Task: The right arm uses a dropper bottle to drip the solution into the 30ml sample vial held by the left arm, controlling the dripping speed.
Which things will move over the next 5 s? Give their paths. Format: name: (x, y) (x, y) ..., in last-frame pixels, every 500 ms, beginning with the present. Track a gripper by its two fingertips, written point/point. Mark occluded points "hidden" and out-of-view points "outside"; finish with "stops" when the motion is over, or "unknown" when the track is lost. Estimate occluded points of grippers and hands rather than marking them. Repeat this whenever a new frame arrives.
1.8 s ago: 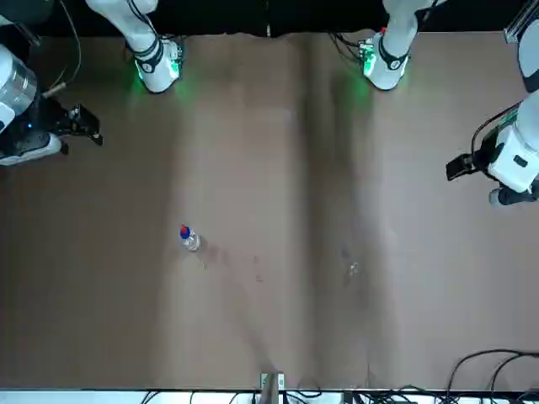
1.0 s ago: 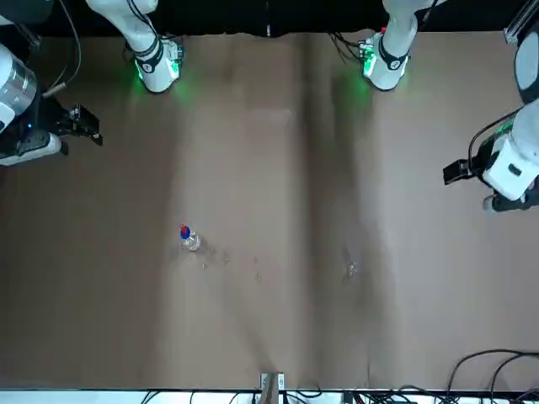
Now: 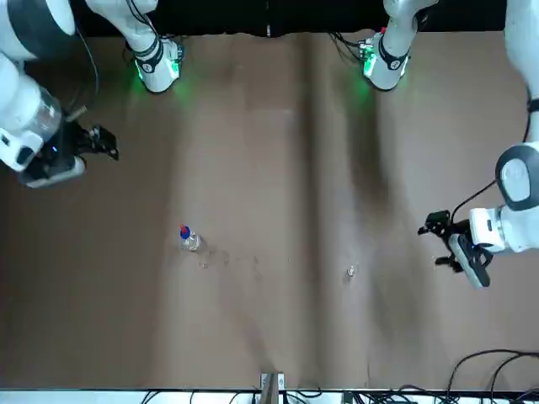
small clear glass vial: (352, 270) (352, 270) (352, 270) (352, 270) (352, 270) (352, 270) (352, 272) (343, 270) (312, 261) (298, 256) (289, 252)
left gripper: (116, 160)/(118, 152) (150, 193)/(152, 184) (175, 218)/(177, 210) (182, 228)/(184, 221) (185, 230)/(187, 224) stops
right gripper: (419, 232)/(435, 263) (388, 242)/(396, 277) (371, 243)/(375, 277) (360, 251)/(362, 285) (353, 258)/(355, 286) (349, 262)/(351, 283) (348, 268)/(349, 279) (335, 265)/(335, 277) (306, 255)/(306, 268) (292, 250)/(292, 263) (284, 247)/(284, 260)

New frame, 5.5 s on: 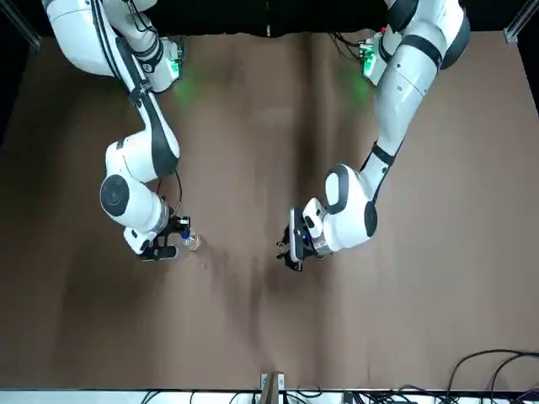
dropper with red bulb: (184, 228) (184, 228) (184, 228) (184, 228) (184, 228) (182, 223) (179, 219) (175, 215) (173, 209) (176, 205) (194, 204)
small clear glass vial: (281, 249) (280, 248) (279, 246) (277, 243) (265, 236) stops
left gripper: (184, 231)/(187, 226) (184, 231)/(187, 226) (184, 231)/(187, 226) (184, 231)/(187, 226) (184, 231)/(187, 226) (182, 227)/(185, 222) (178, 224)/(182, 218) (175, 220)/(178, 214) (172, 214)/(176, 208) (176, 209)/(179, 204) (193, 206)/(196, 202)
right gripper: (277, 244)/(277, 257) (276, 243)/(276, 255) (274, 241)/(274, 254) (272, 239)/(271, 251) (262, 232)/(260, 245) stops

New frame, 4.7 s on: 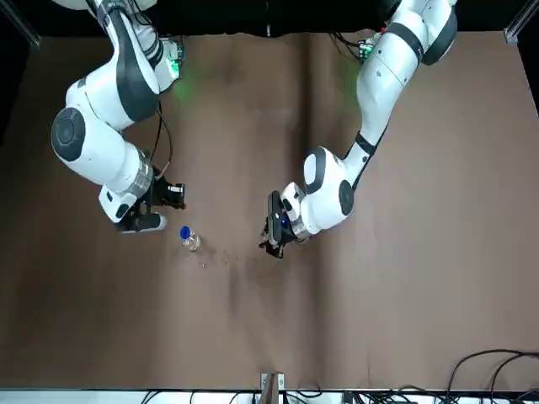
dropper with red bulb: (183, 205) (205, 203) (220, 206) (233, 210) (245, 213) (247, 212) (249, 213) (250, 214) (248, 215) (245, 215) (235, 211)
left gripper: (182, 208)/(184, 203) (203, 205)/(206, 201) (218, 208)/(221, 203) (231, 211)/(234, 207) (243, 215)/(246, 210) (244, 214)/(248, 210) (246, 215)/(250, 211) (247, 216)/(251, 212) (245, 217)/(249, 213) (242, 217)/(246, 213) (233, 213)/(236, 208)

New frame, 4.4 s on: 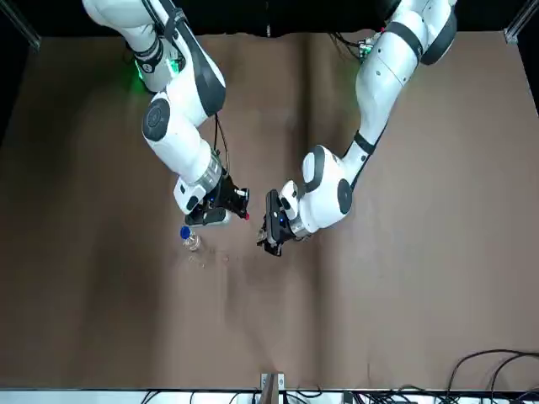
dropper with red bulb: (247, 216) (237, 211) (227, 207) (215, 204) (194, 209) (175, 215) (174, 219) (175, 221) (177, 223) (179, 226) (180, 227)
small clear glass vial: (262, 235) (262, 235) (262, 235) (264, 237) (273, 245) (283, 254) (308, 258) (333, 264) (338, 265) (353, 268) (364, 266)
left gripper: (244, 218)/(248, 214) (235, 213)/(238, 209) (225, 209)/(228, 204) (213, 207)/(217, 201) (193, 212)/(196, 207) (173, 218)/(177, 213) (173, 221)/(176, 216) (174, 225)/(178, 220) (176, 226)/(180, 221) (178, 228)/(181, 223) (180, 229)/(183, 224)
right gripper: (259, 231)/(257, 244) (259, 231)/(257, 244) (259, 231)/(257, 244) (260, 233)/(259, 246) (268, 241)/(267, 254) (276, 249)/(277, 262) (301, 252)/(301, 266) (325, 258)/(325, 272) (330, 260)/(330, 273) (344, 262)/(345, 275) (356, 260)/(357, 274)

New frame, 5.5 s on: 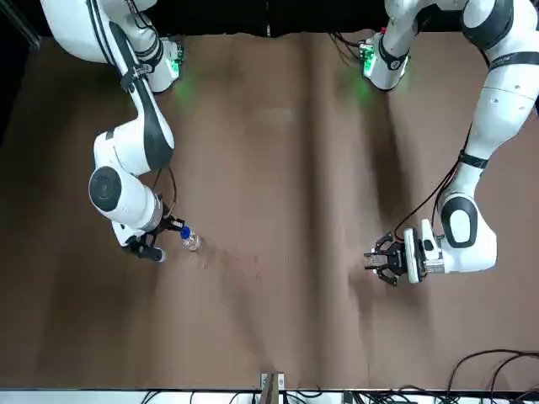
left gripper: (181, 231)/(184, 226) (181, 231)/(184, 226) (181, 232)/(185, 226) (180, 232)/(183, 225) (171, 230)/(174, 223) (146, 216)/(149, 209) (105, 187)/(107, 179) (100, 175)/(103, 167) (96, 162)/(98, 155) (97, 165)/(99, 157) (98, 166)/(101, 158)
right gripper: (364, 255)/(365, 268) (369, 252)/(371, 264) (371, 249)/(372, 263) (374, 245)/(376, 268) (384, 244)/(390, 274) (400, 239)/(410, 274) (420, 225)/(434, 259) (432, 212)/(440, 234) (443, 199)/(446, 209) (449, 191)/(449, 199) (466, 176)/(467, 185)

